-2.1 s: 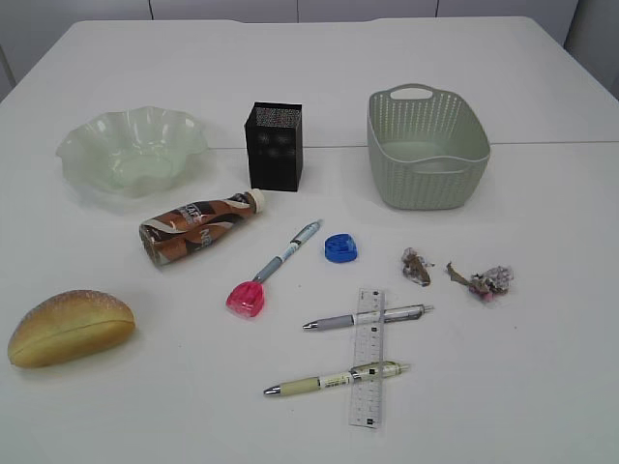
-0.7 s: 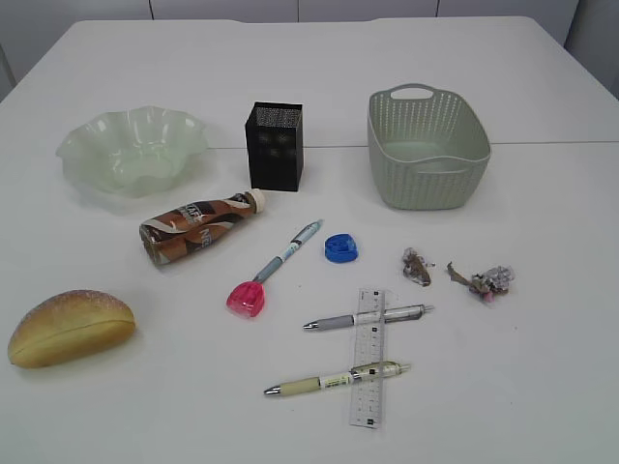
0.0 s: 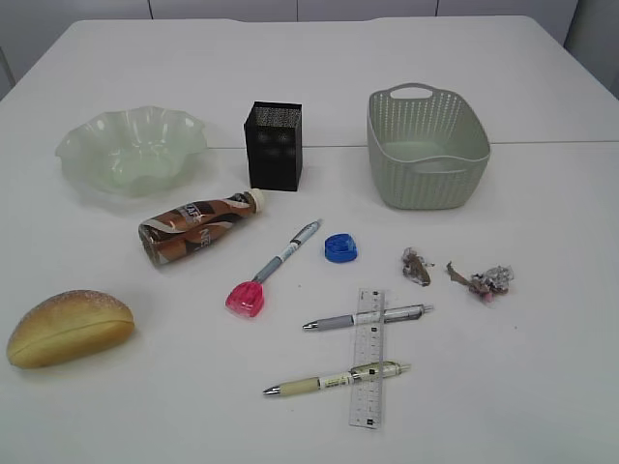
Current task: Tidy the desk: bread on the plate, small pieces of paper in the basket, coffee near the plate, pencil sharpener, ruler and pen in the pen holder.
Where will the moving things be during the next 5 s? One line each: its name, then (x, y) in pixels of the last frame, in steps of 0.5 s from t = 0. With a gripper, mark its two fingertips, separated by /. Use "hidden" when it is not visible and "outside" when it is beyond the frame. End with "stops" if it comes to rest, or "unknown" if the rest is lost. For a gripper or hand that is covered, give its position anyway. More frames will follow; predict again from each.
bread roll: (72, 329) (72, 329) (72, 329) (72, 329) (73, 330) (78, 334) (83, 338) (90, 202) (97, 112) (121, 103) (123, 119)
robot's left gripper: outside outside (32, 246)/(54, 292) (51, 271)/(68, 317) (64, 295)/(78, 340) (72, 324)/(81, 355) (77, 332)/(95, 348) (85, 201)/(114, 206) (83, 90)/(112, 92) (115, 98)/(139, 98) (119, 116)/(142, 116)

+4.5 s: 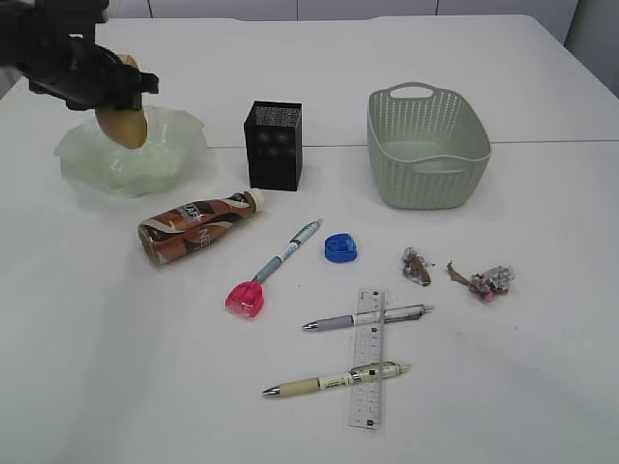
bread roll: (122, 102) (123, 119) (126, 134) (133, 142) (140, 150) stops
robot's left gripper: (117, 99)/(140, 99) (119, 117)/(141, 116) (110, 126)/(149, 125) (102, 117)/(142, 118) (102, 116)/(143, 117) (52, 86)/(101, 87) (62, 105)/(103, 109) (69, 71)/(113, 72) outside/(24, 134) outside outside
robot's right gripper: outside outside outside outside outside outside outside outside (568, 239)/outside (509, 241)/(559, 244) (489, 242)/(534, 243)

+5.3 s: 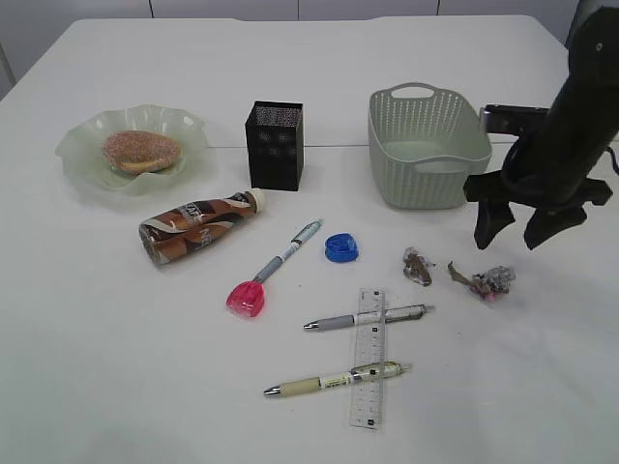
larger crumpled paper scrap: (485, 281) (485, 281) (485, 281) (485, 281) (485, 281) (486, 281) (477, 266) (474, 187) (462, 123) (444, 106) hidden
robot's right gripper: (478, 245)/(520, 245) (482, 273)/(523, 265) (480, 272)/(521, 265) (475, 286)/(516, 280) (477, 291)/(512, 285) (494, 288)/(494, 288) (486, 270)/(486, 270) (486, 189)/(486, 189) (478, 92)/(478, 92) (449, 105)/(449, 105) (418, 109)/(451, 112)

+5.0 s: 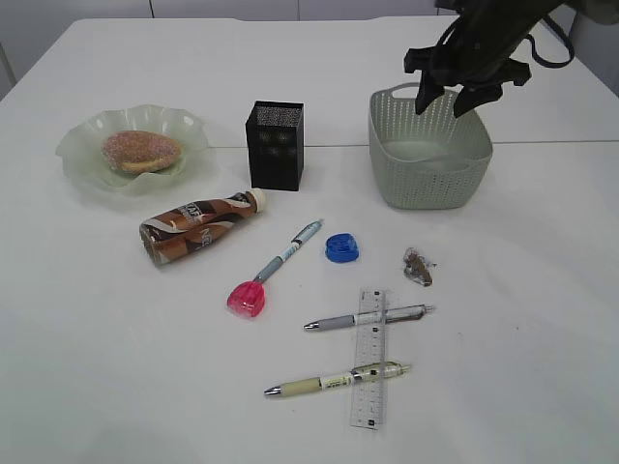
smaller crumpled paper scrap: (417, 267) (417, 267) (417, 267) (417, 267) (417, 267) (417, 267) (417, 267) (417, 267) (419, 267) (420, 261) (423, 209)
robot's right gripper: (418, 109)/(451, 112) (415, 111)/(453, 116) (416, 79)/(454, 83) (425, 121)/(469, 117) (415, 213)/(459, 206) (401, 250)/(442, 244) (397, 269)/(436, 263) (396, 277)/(435, 271) (400, 277)/(430, 272) (422, 278)/(423, 278) (422, 216)/(423, 216)

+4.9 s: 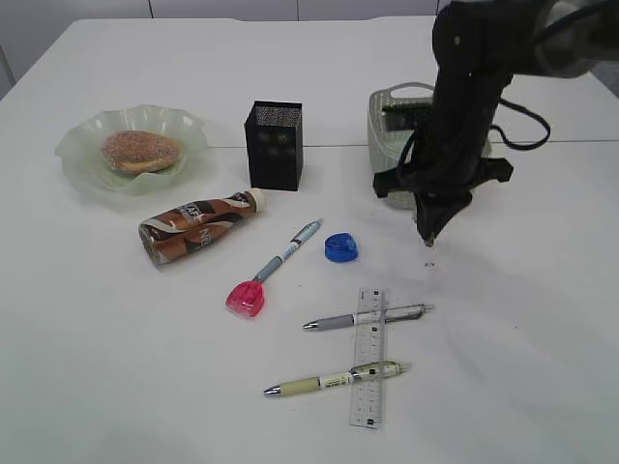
smaller crumpled paper scrap: (424, 228) (419, 117) (424, 149) (427, 169) stops
robot's left gripper: outside outside outside outside outside outside/(21, 183) (87, 142)/(123, 164) (162, 155)/(188, 177) (183, 199)/(204, 221) (192, 209)/(212, 230) (194, 214)/(214, 234)
robot's right gripper: (424, 235)/(426, 234) (421, 119)/(423, 119) (438, 122)/(440, 122) (412, 118)/(449, 117) (419, 49)/(460, 50) (485, 51)/(536, 48) (520, 111)/(577, 113) (512, 114)/(567, 117) stops

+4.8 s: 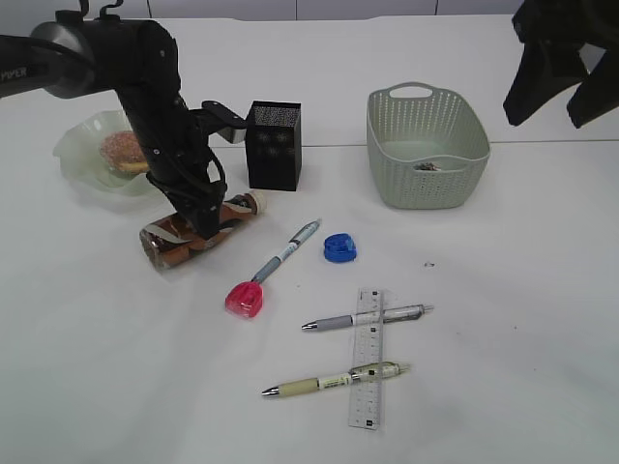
brown coffee bottle: (201, 230) (198, 229) (197, 228) (197, 228) (197, 227) (195, 200) (192, 160) (145, 146) (62, 163) (43, 160) (87, 202)
robot's left gripper: (193, 213)/(214, 233) (188, 218)/(212, 241) (187, 218)/(212, 240) (176, 224)/(203, 244) (179, 229)/(202, 245) (185, 230)/(202, 241) (180, 169)/(203, 175) (133, 166)/(163, 166) (39, 182)/(74, 183) (36, 181)/(69, 182) (86, 228)/(115, 230)

